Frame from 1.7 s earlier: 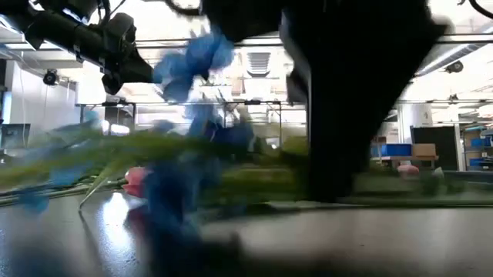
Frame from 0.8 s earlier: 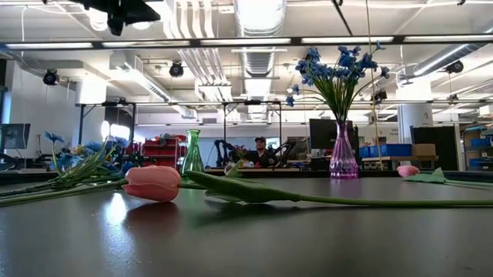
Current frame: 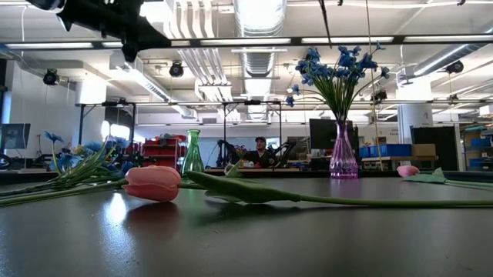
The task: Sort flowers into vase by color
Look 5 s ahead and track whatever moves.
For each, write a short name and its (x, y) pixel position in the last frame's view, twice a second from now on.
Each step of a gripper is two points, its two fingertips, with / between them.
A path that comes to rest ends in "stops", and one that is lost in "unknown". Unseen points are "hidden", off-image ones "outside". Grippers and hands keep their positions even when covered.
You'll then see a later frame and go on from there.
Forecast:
blue flower bunch: (325, 19) (341, 26) (347, 37) (362, 48) (357, 58) (351, 59) (350, 50) (354, 40) (357, 31) (352, 42) (351, 48)
robot's right gripper: outside (337, 10)/(337, 10) (340, 44)/(340, 44) (355, 52)/(355, 52) (349, 63)/(349, 63) (346, 68)/(346, 68) (339, 59)/(339, 59) (337, 44)/(337, 44) (346, 20)/(346, 20) (346, 56)/(346, 56) (345, 61)/(345, 62)

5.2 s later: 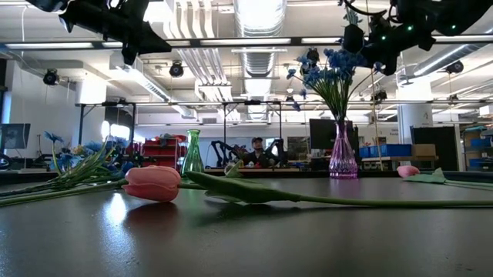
blue flower bunch: (350, 50) (350, 53) (350, 54) (349, 55) (347, 56) (348, 54) (344, 64) (342, 68) (341, 67) (341, 69) (339, 74)
robot's right gripper: (343, 62)/(343, 62) (343, 64)/(343, 64) (342, 64)/(342, 64) (342, 71)/(342, 71) (338, 66)/(342, 69) (338, 57)/(344, 61) (338, 72)/(338, 72) (336, 79)/(336, 79) (331, 62)/(337, 64) (336, 61)/(339, 62) (334, 65)/(338, 67)

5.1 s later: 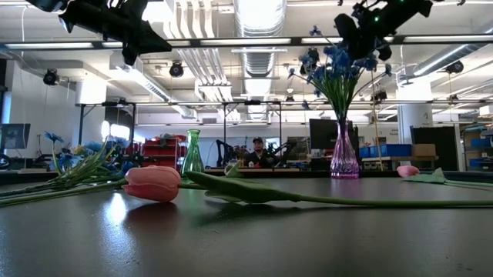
blue flower bunch: (339, 75) (338, 78) (336, 81) stops
robot's left gripper: (172, 50)/(172, 50) (172, 50)/(172, 50) (172, 50)/(172, 50) (172, 50)/(172, 50) (179, 62)/(179, 62) (182, 66)/(182, 66) (164, 82)/(164, 82) (141, 79)/(141, 79) (137, 79)/(137, 79) (130, 91)/(130, 91) (73, 115)/(81, 113)
robot's right gripper: (333, 59)/(339, 62) (335, 52)/(340, 55) (333, 69)/(333, 69) (334, 67)/(337, 68) (342, 30)/(352, 35) (346, 12)/(347, 13) (294, 10)/(294, 11) (286, 40)/(286, 40) (262, 44)/(262, 44) (261, 50)/(261, 50) (258, 42)/(258, 42)

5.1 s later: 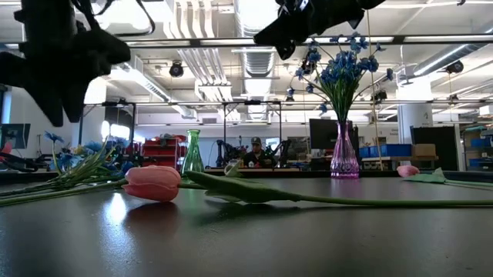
blue flower bunch: (79, 167) (79, 167) (79, 167) (87, 160) (107, 144) (128, 127) (158, 96) (202, 45) (255, 27) (277, 14) (276, 16)
robot's left gripper: (58, 123)/(70, 121) (50, 145)/(73, 141) (56, 149)/(79, 144) (46, 162)/(72, 159) (53, 187)/(76, 184) (87, 172)/(88, 172) (149, 98)/(149, 98) (202, 58)/(202, 58) (266, 36)/(266, 36) outside (280, 3)/(280, 3)
robot's right gripper: (256, 39)/(256, 39) (254, 34)/(254, 34) (255, 33)/(255, 33) (255, 25)/(255, 25) (254, 18)/(254, 18) (255, 14)/(255, 14) (265, 7)/(265, 7) outside outside outside/(336, 0) outside/(291, 2)

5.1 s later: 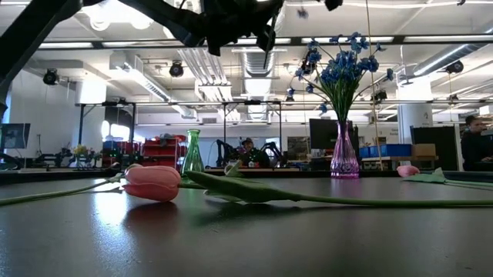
blue flower bunch: (275, 17) (274, 18) (276, 18) (282, 18) (289, 18) (295, 17) (290, 36) (286, 50) (285, 55) (286, 55) (291, 42)
robot's left gripper: (279, 2)/(279, 2) (278, 2)/(278, 2) (280, 3)/(280, 3) (284, 12)/(279, 4) (269, 39)/(265, 29) (240, 56)/(239, 48) (204, 53)/(206, 47) (187, 48)/(191, 42) stops
robot's right gripper: outside outside/(276, 5) (268, 2)/(268, 3) outside outside (290, 18)/(290, 18) (288, 58)/(288, 58) (292, 71)/(292, 71) (291, 73)/(291, 73) (290, 75)/(290, 75) (291, 78)/(291, 78)

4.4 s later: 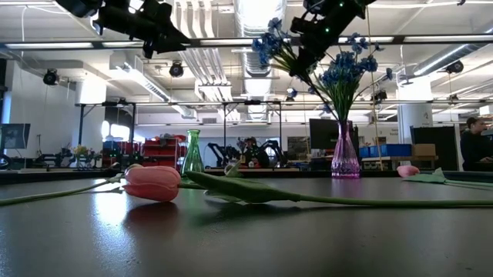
blue flower bunch: (285, 58) (290, 44) (296, 31) (315, 22) (355, 18) (372, 23) (374, 30) (373, 31) (372, 30) (365, 21) (381, 25)
robot's right gripper: (290, 75)/(290, 75) (291, 78)/(291, 78) (290, 74)/(290, 74) (308, 16)/(309, 16) outside (364, 22)/(364, 22) (368, 38)/(368, 38) (369, 39)/(369, 39) (366, 35)/(366, 35) (349, 13)/(349, 13) (363, 25)/(364, 25)

